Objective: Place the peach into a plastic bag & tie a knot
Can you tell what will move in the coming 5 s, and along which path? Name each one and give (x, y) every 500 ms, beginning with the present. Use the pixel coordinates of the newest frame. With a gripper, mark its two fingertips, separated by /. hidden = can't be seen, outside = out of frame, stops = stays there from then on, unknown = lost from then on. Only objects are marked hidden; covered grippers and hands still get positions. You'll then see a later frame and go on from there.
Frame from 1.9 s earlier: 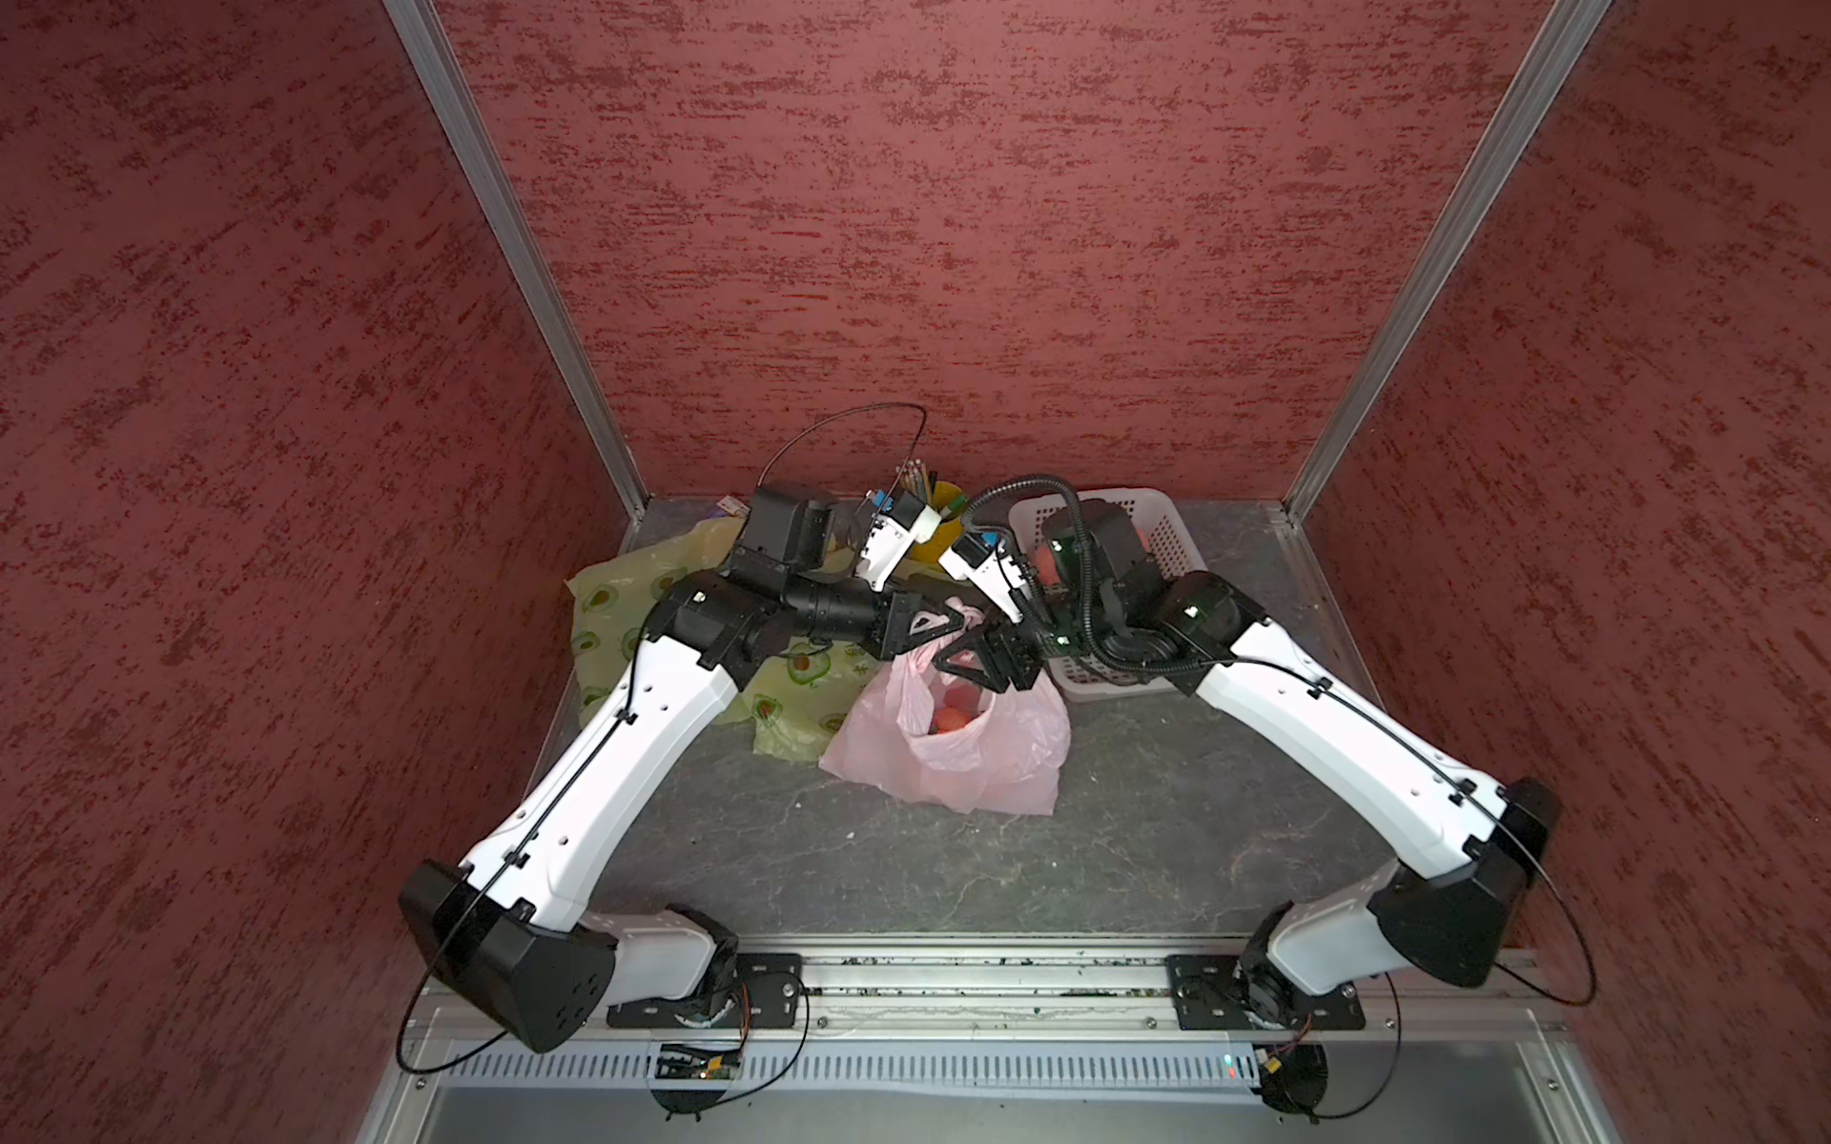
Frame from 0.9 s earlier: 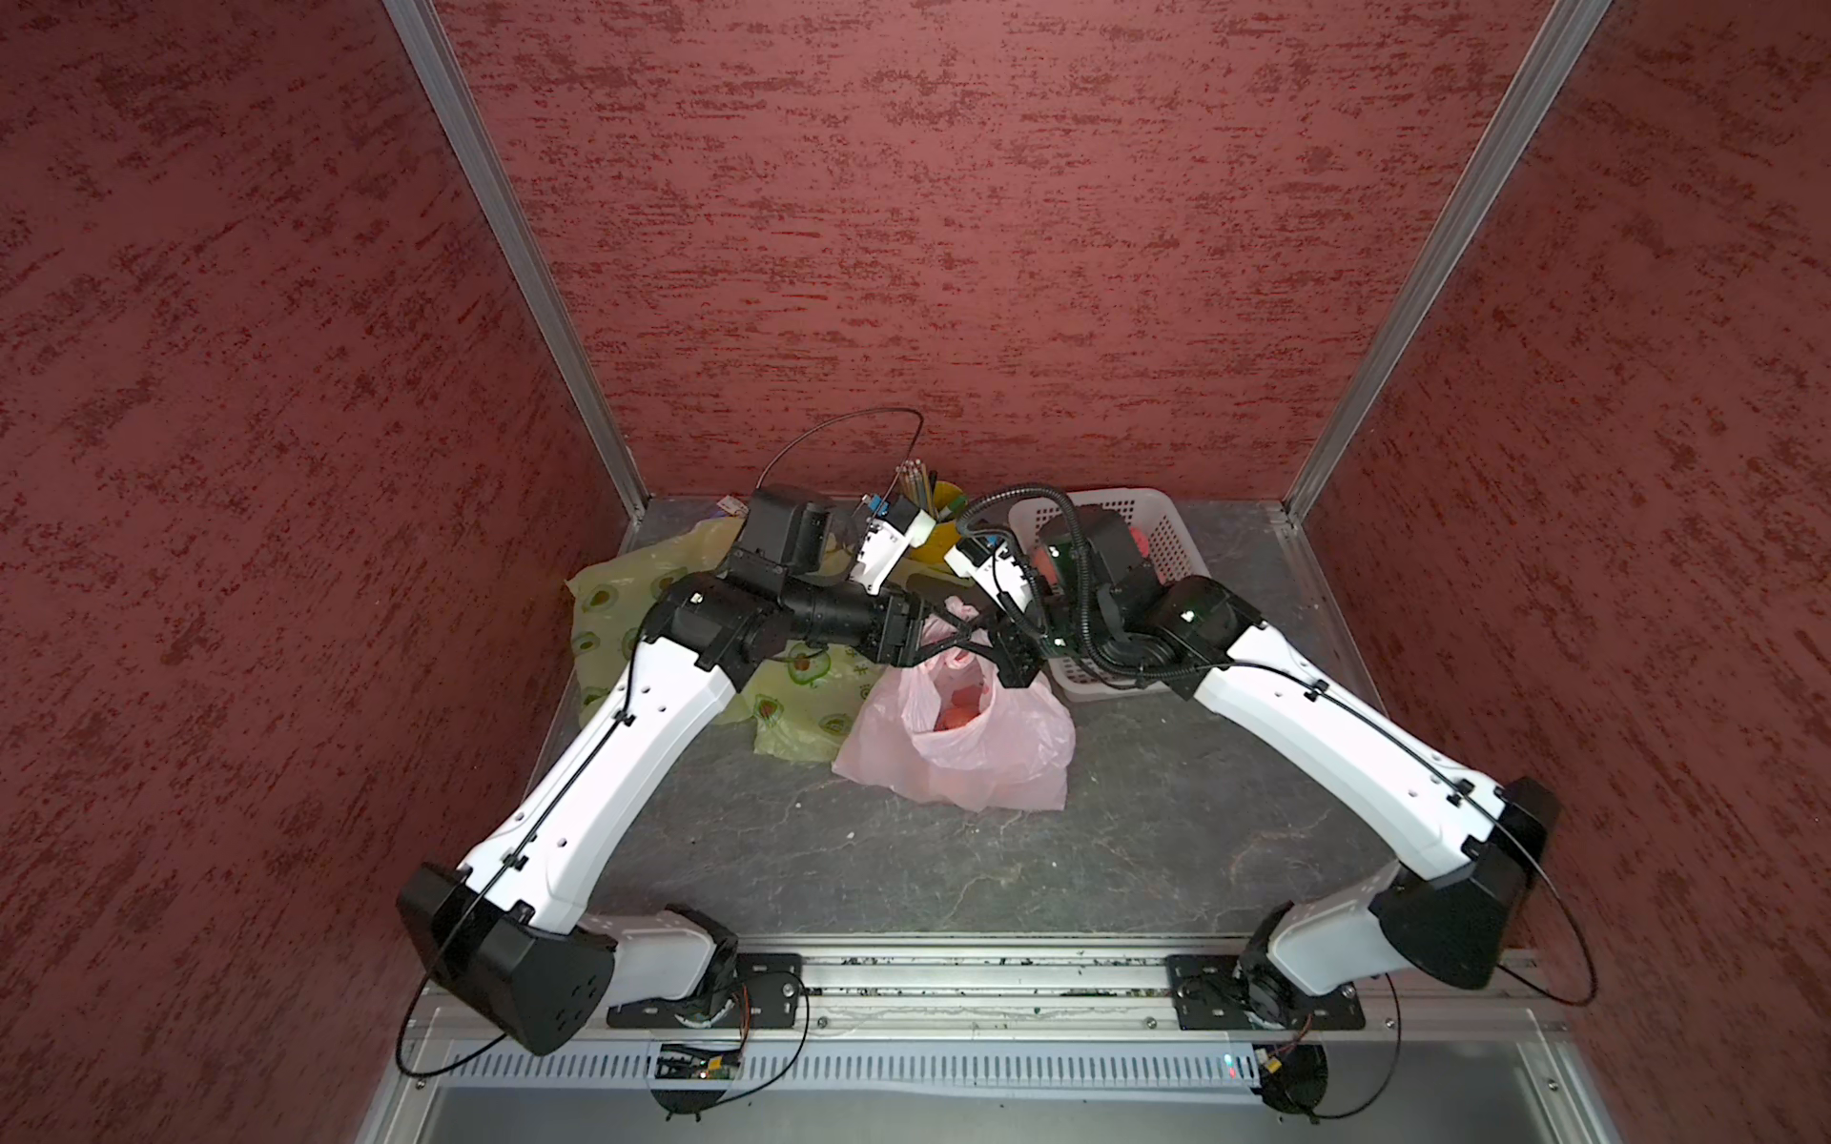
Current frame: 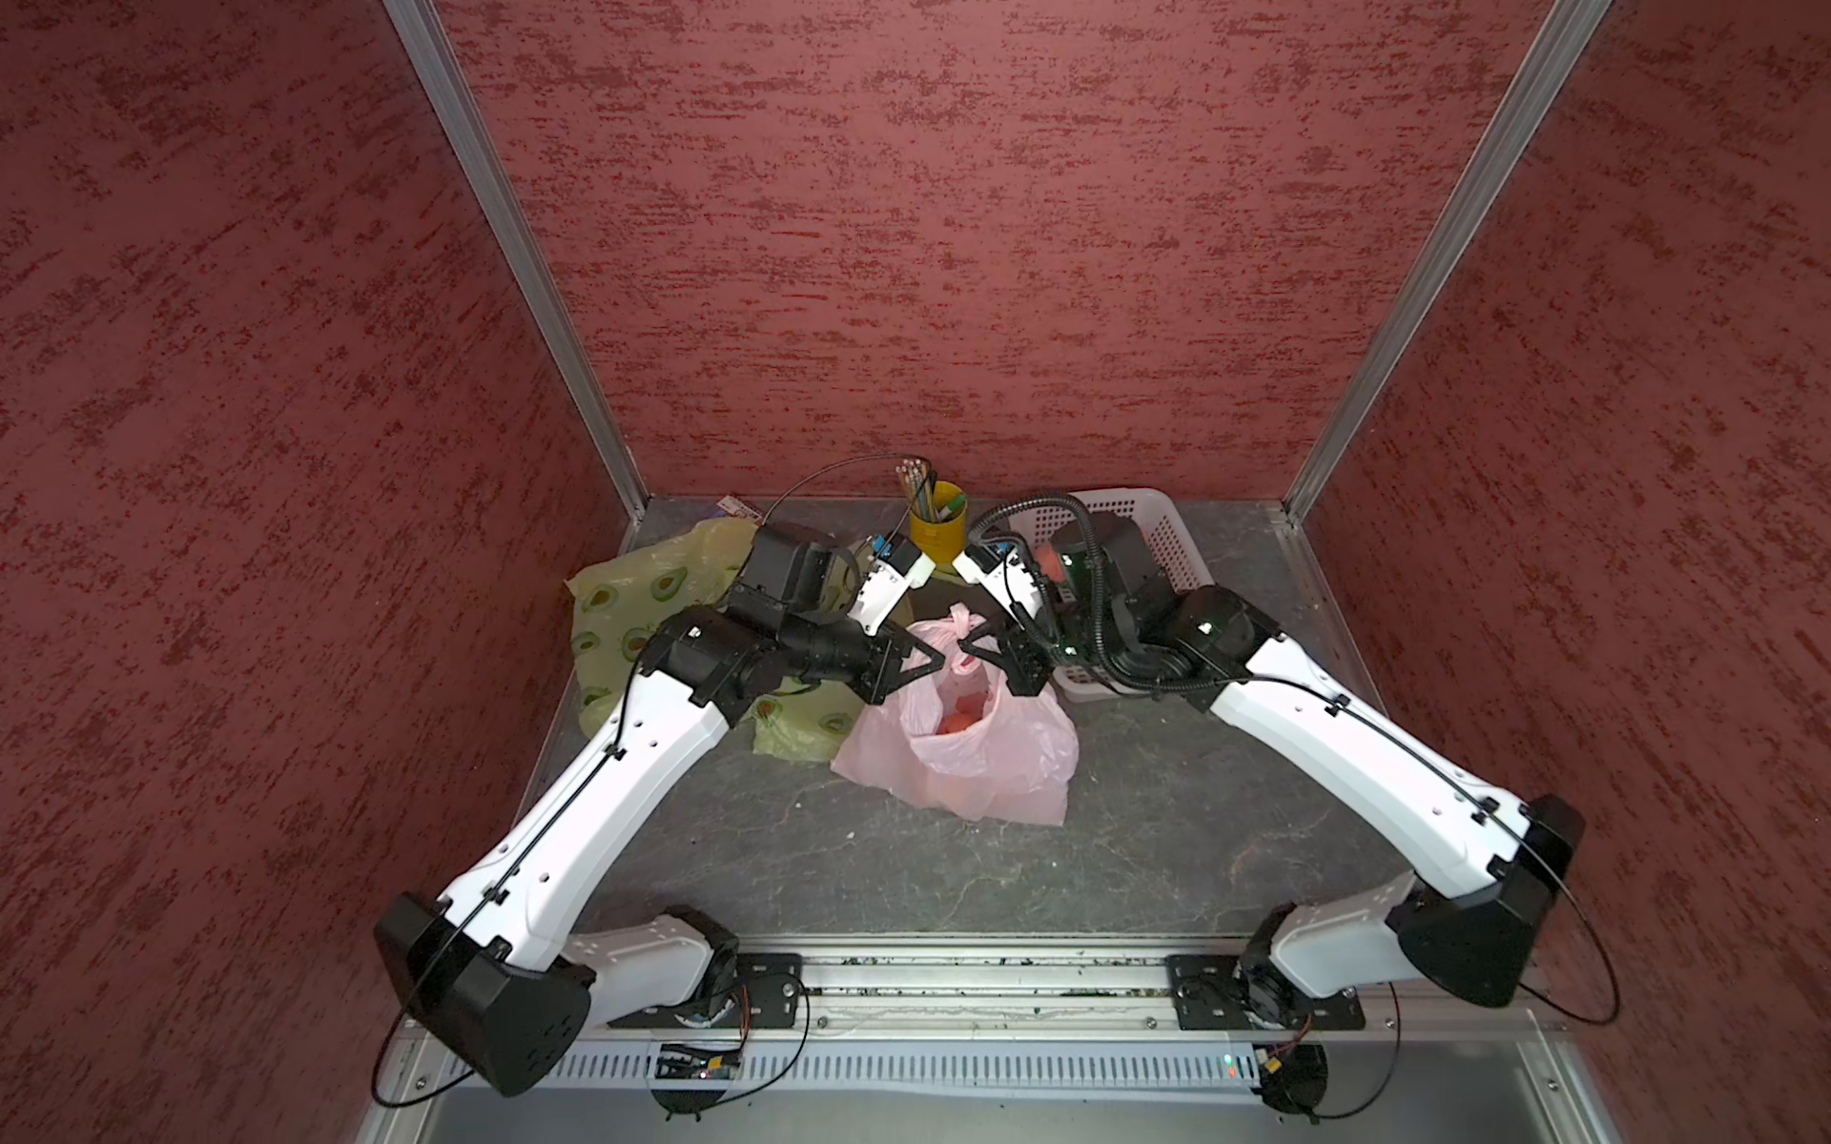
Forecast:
pink plastic bag: (961, 738) (964, 747) (966, 745) (968, 738) (969, 731) (973, 724) (975, 714) (973, 689) (950, 726) (947, 695) (950, 698)
peach: (964, 718) (964, 725) (966, 724) (969, 721) (971, 717) (977, 716) (977, 719) (967, 724) (938, 784) (956, 726) (958, 735)
robot's left gripper: (941, 662)/(941, 662) (943, 682)/(943, 682) (952, 680)/(952, 680) (956, 681)/(956, 681) (962, 674)/(962, 674) (978, 662)/(978, 662) (1001, 652)/(1001, 652) (1022, 639)/(1022, 639) (1013, 656)/(1013, 656) (999, 661)/(999, 661) (987, 659)/(996, 666)
robot's right gripper: (962, 643)/(962, 643) (969, 639)/(972, 636) (976, 629)/(979, 626) (981, 620)/(982, 620) (991, 614)/(991, 614) (1004, 599)/(1004, 599) (1018, 588)/(1018, 588) (1005, 557)/(1005, 557) (978, 585)/(978, 585) stops

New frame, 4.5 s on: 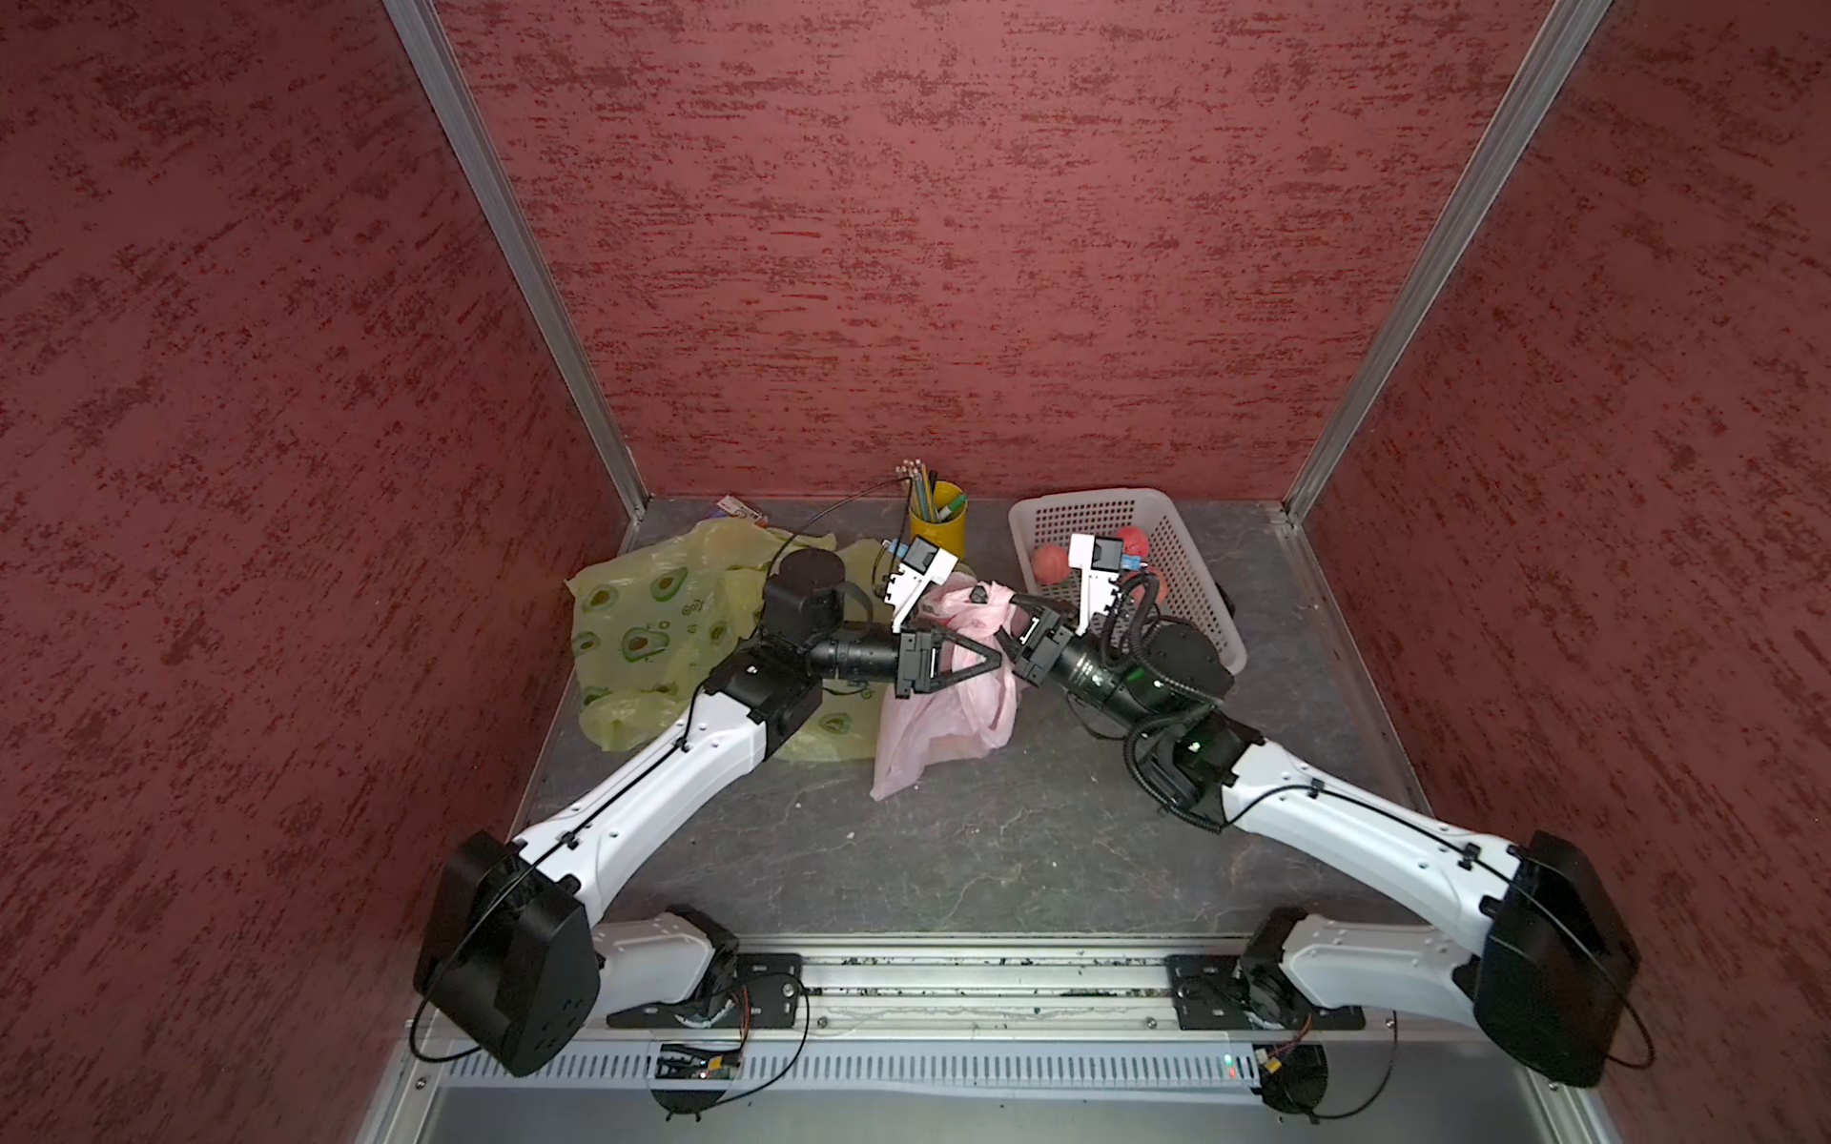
pink plastic bag: (947, 695) (950, 698) (948, 700) (950, 698) (987, 726) (1004, 735) (959, 703) stops
peach: (956, 726) (958, 735) (950, 737) (950, 735) (993, 775) (1024, 786) (968, 746) (974, 760) (979, 776) (979, 770) (974, 756)
robot's left gripper: (999, 661)/(999, 661) (987, 659)/(996, 666) (960, 659)/(973, 682) (916, 632)/(940, 645) (1002, 672)/(1005, 675) (1004, 667)/(1010, 672) (940, 655)/(961, 666) (873, 620)/(894, 637) (916, 580)/(932, 591) (955, 584)/(963, 596) (960, 591)/(963, 596)

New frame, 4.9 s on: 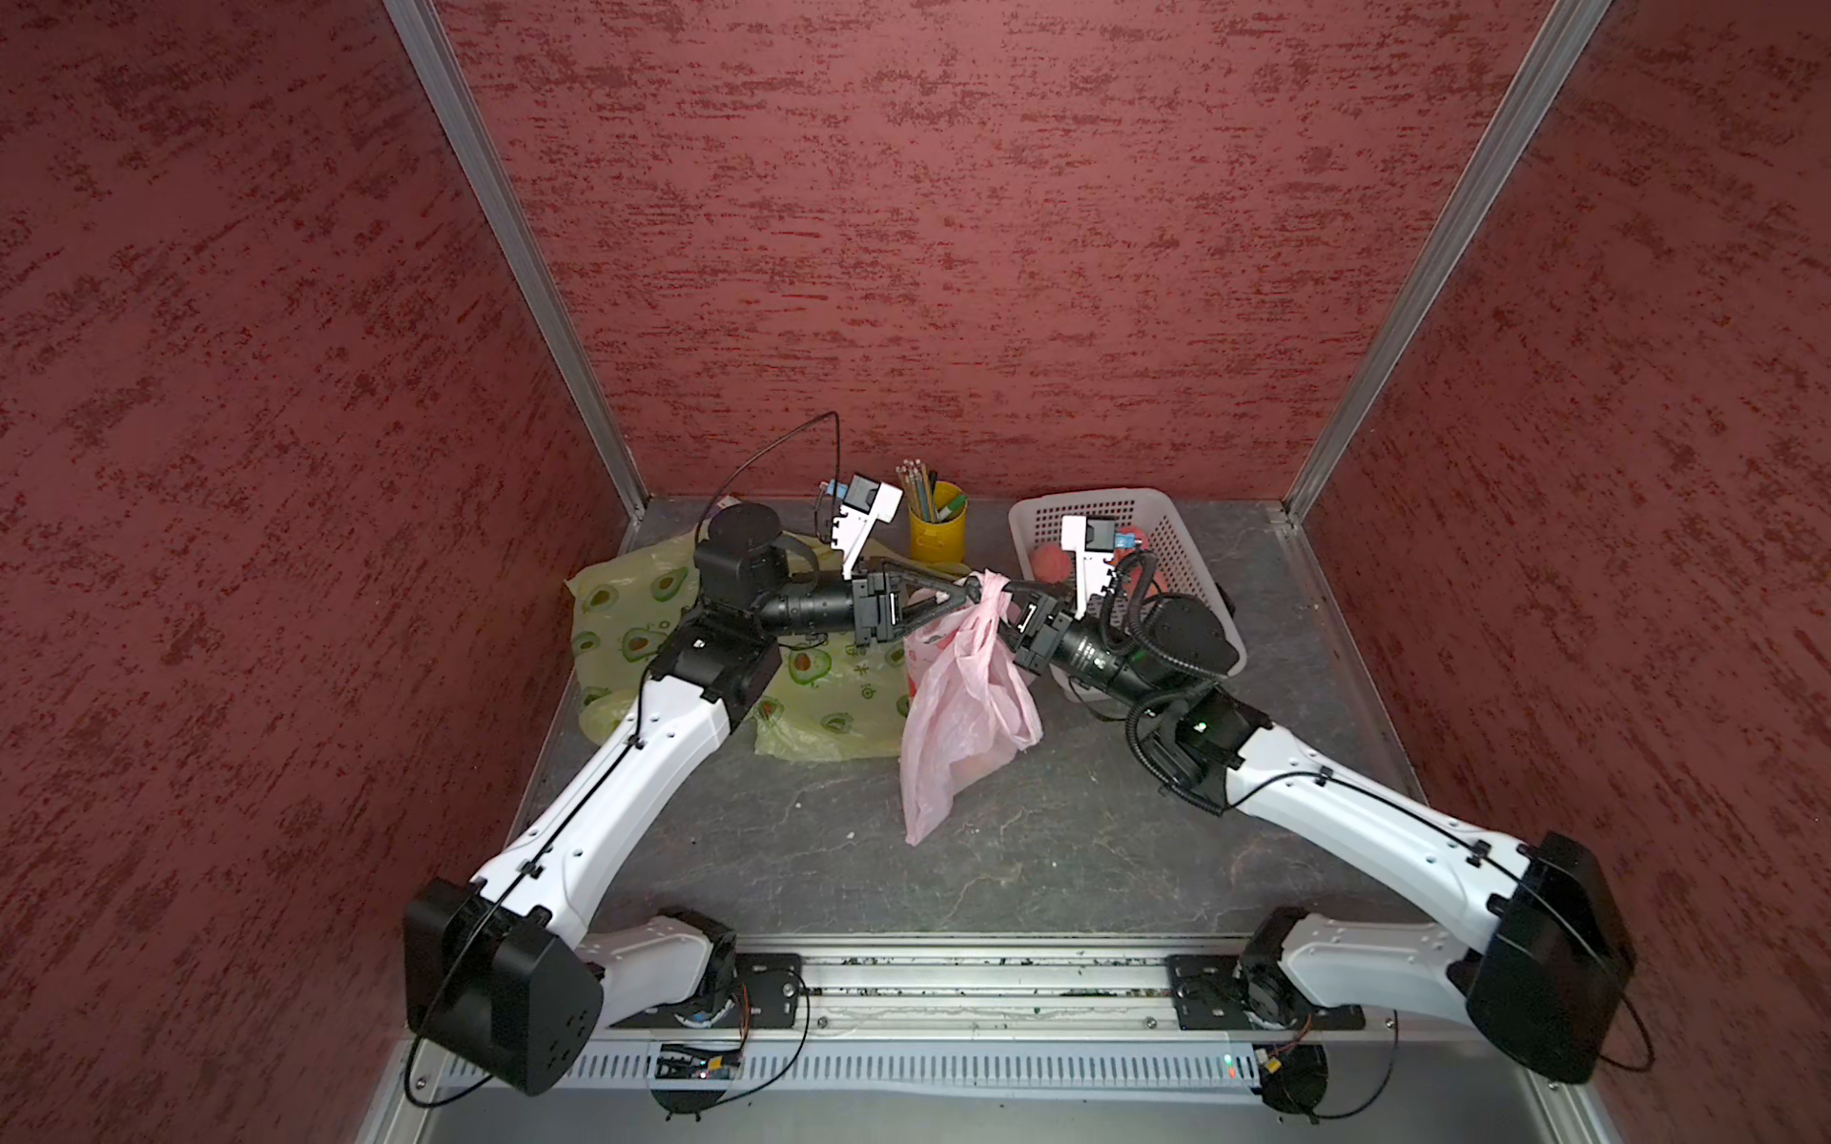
peach: (976, 749) (970, 784) (953, 786) stops
robot's left gripper: (960, 590)/(964, 596) (959, 593)/(959, 593) (959, 632)/(959, 632) (958, 627)/(958, 627) (957, 626)/(957, 626) (961, 629)/(961, 629) (981, 636)/(981, 636) stops
robot's right gripper: (966, 583)/(966, 583) (966, 586)/(966, 586) (964, 621)/(987, 619) (1010, 621)/(1042, 615) (971, 664)/(987, 659) (944, 668)/(958, 663) (937, 661)/(952, 656) (935, 662)/(956, 657) (966, 668)/(990, 661) (966, 689)/(981, 685) (955, 681)/(971, 677)

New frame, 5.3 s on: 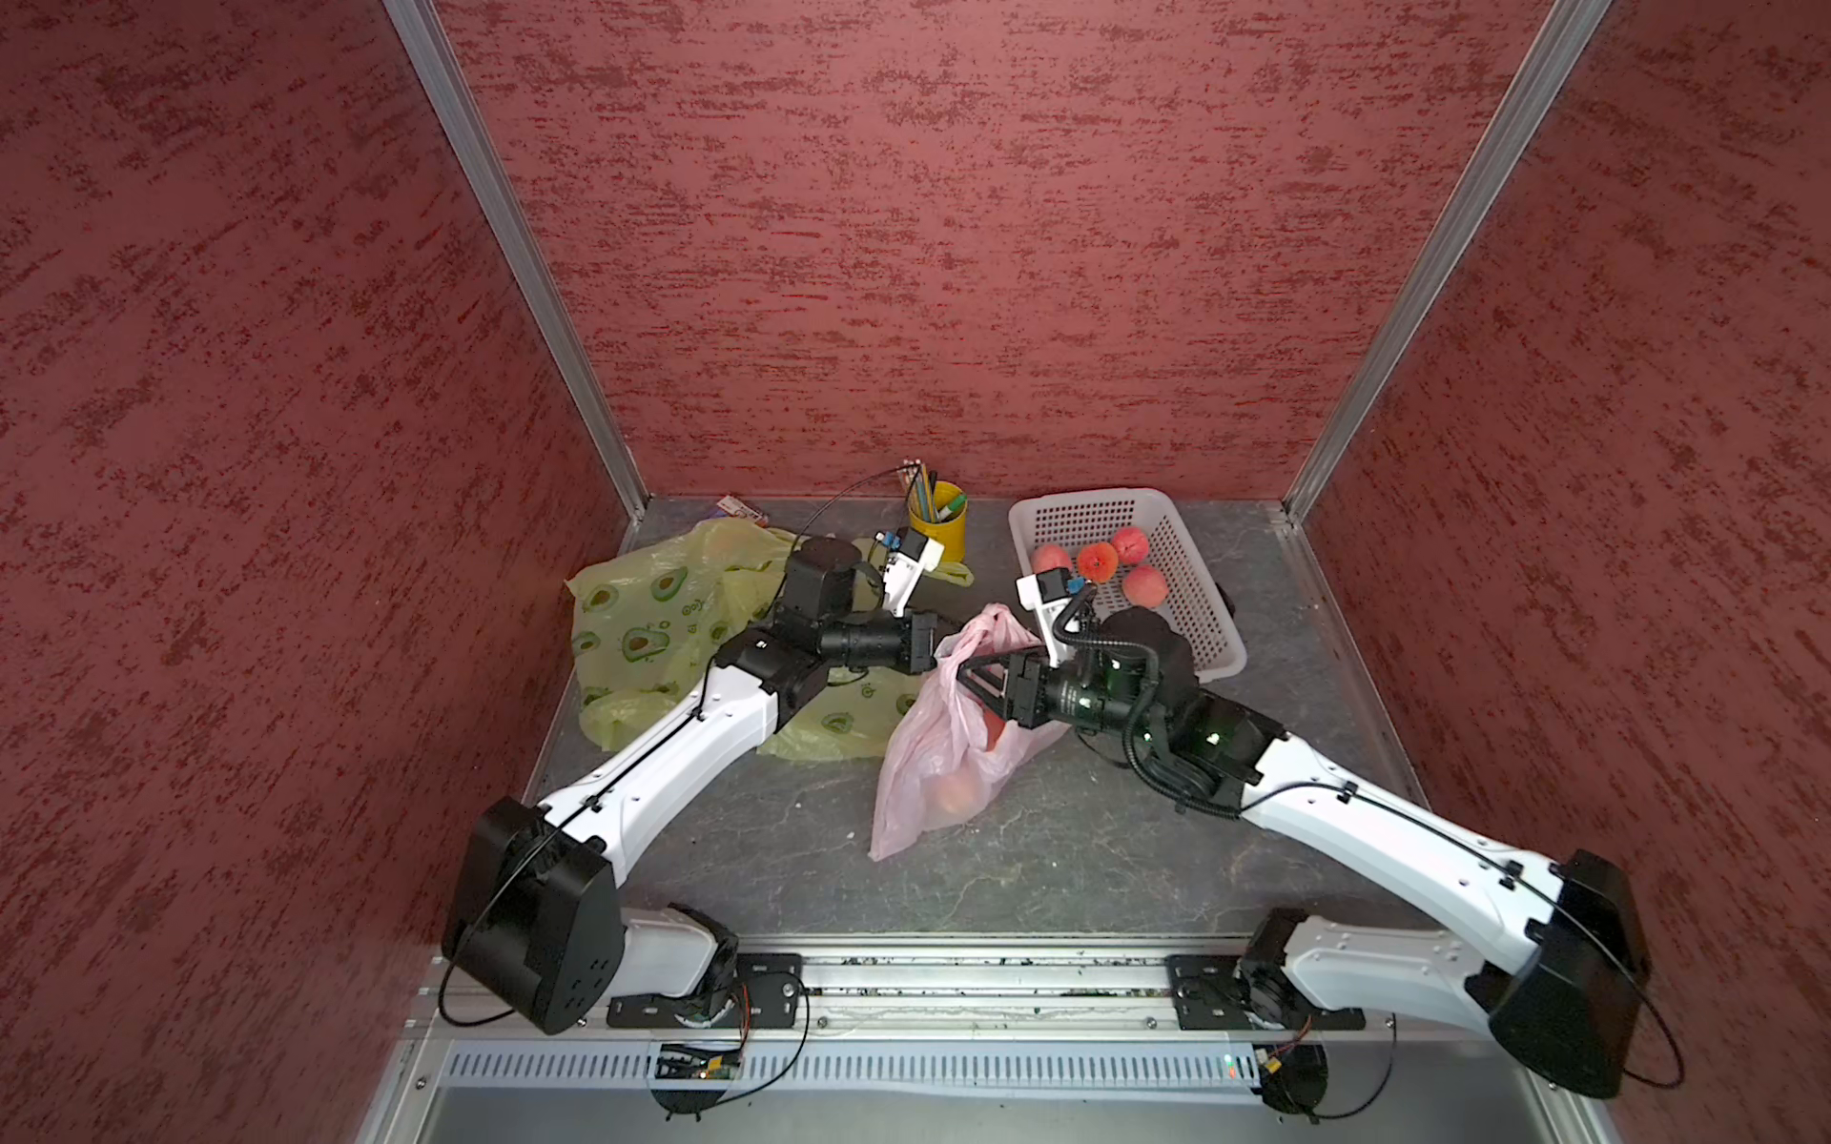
pink plastic bag: (956, 735) (958, 738) (959, 737) (971, 725) (950, 655) (915, 567) (886, 540) (876, 551) (891, 558) (865, 566) (859, 563)
peach: (956, 792) (956, 792) (960, 792) (988, 777) (967, 681) (930, 593) (900, 568) (881, 581) hidden hidden hidden
robot's left gripper: (980, 638)/(980, 638) (982, 653)/(982, 653) (966, 643)/(966, 643) (883, 586)/(883, 586) (857, 559)/(857, 559) (845, 436)/(845, 436) (718, 398)/(740, 391) (769, 500)/(833, 487) (850, 667)/(919, 668) (872, 666)/(940, 671) (891, 691)/(948, 699)
robot's right gripper: (951, 672)/(967, 669) (945, 665)/(958, 663) (960, 664)/(960, 664) (1014, 680)/(1014, 680) (1101, 683)/(1101, 683) (1077, 556)/(1077, 556) (953, 471)/(953, 471) (940, 481)/(987, 487) (1031, 466)/(1081, 474) (986, 590)/(1026, 595) (1033, 584)/(1081, 592)

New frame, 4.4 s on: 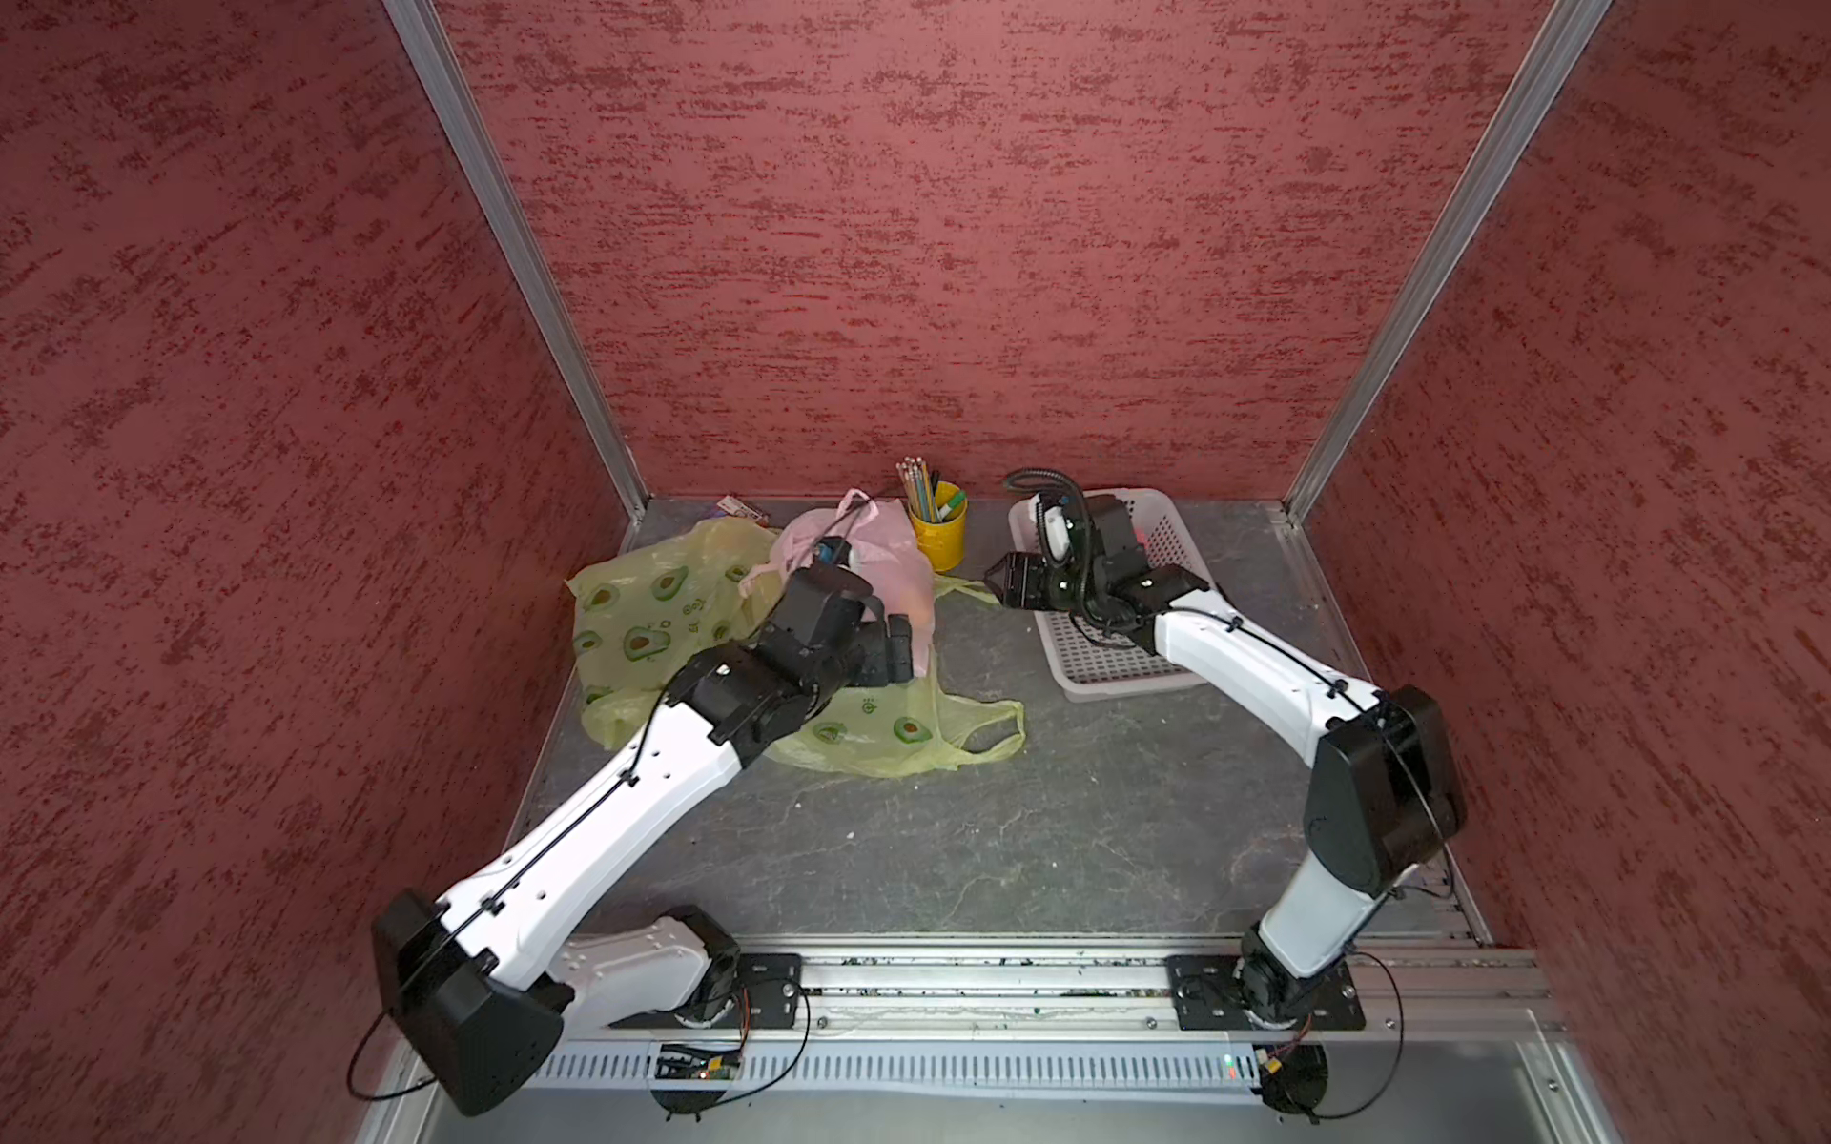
pink plastic bag: (867, 566) (860, 564) (854, 561) (875, 589) (906, 629) (929, 659) (930, 667) (891, 621) (802, 495) stops
green avocado-print plastic bag: (855, 681) (855, 679) (855, 678) (871, 697) (893, 723) (906, 749) (900, 779) (886, 796) (870, 778) stops
white perforated basket: (1124, 592) (1124, 592) (1124, 592) (1125, 604) (1126, 621) stops
orange-red peach: hidden hidden (1096, 561) (1092, 572) (1087, 587) stops
pink peach: hidden hidden (1050, 563) (1048, 577) (1046, 596) (1044, 609) (1044, 609) (1044, 609) hidden (1044, 609) (1044, 609)
robot's left gripper: (839, 636)/(910, 635) (896, 694)/(956, 704) (901, 679)/(931, 682) (925, 664)/(925, 664) (945, 628)/(945, 628) (954, 703)/(954, 703) (946, 720)/(957, 724) (912, 739)/(950, 752) (883, 728)/(927, 733) (898, 760)/(944, 773) (902, 775)/(929, 786)
robot's right gripper: (988, 574)/(1023, 577) (1021, 587)/(1069, 594) (1039, 585)/(1086, 594) (1057, 613)/(1106, 623) (1079, 663)/(1127, 675) (1082, 641)/(1133, 656) (993, 678)/(1030, 684) (937, 686)/(937, 686) (828, 453)/(839, 455) (856, 439)/(900, 445) (988, 405)/(1047, 410)

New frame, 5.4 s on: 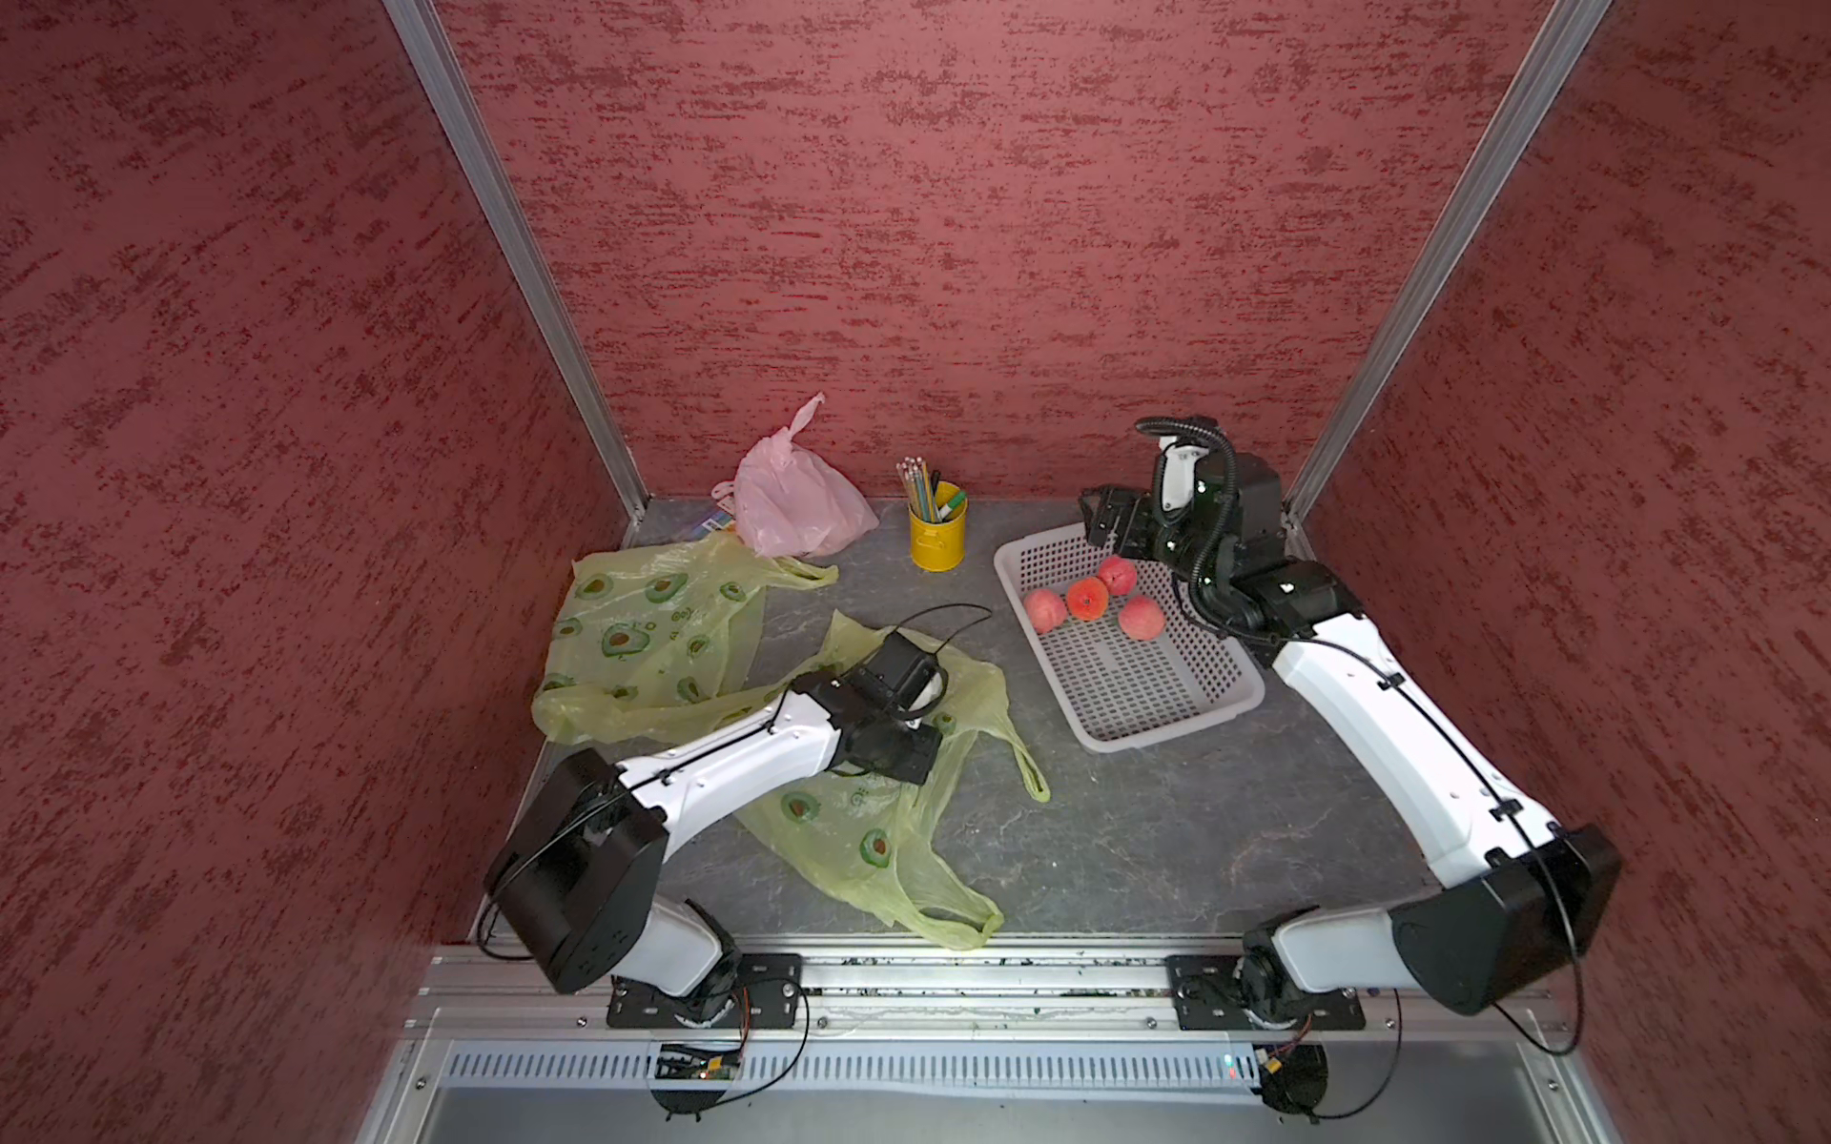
green avocado-print plastic bag: (878, 769) (884, 729) (897, 727) (903, 717) (901, 689) (909, 677) (912, 680) (885, 694) (876, 700) stops
orange-red peach: (1084, 598) hidden (1084, 598) (1084, 598) (1096, 569) (1045, 612) (982, 638) (897, 705) stops
robot's left gripper: (920, 761)/(920, 761) (910, 681)/(910, 681) (914, 673)/(914, 673) (921, 658)/(921, 658) (916, 633)/(916, 633) (921, 621)/(921, 621) (928, 617)/(928, 617) (922, 628)/(922, 628) (917, 642)/(917, 642) stops
robot's right gripper: (1084, 494)/(1150, 504) (1076, 598)/(1134, 608) (1059, 576)/(1112, 592) (1066, 579)/(1095, 589) (1086, 559)/(1111, 569) (1032, 642)/(1044, 639) (965, 628)/(988, 629) (988, 607)/(1025, 605) (1049, 598)/(1099, 613) (1032, 604)/(1074, 616) (1070, 590)/(1098, 598)

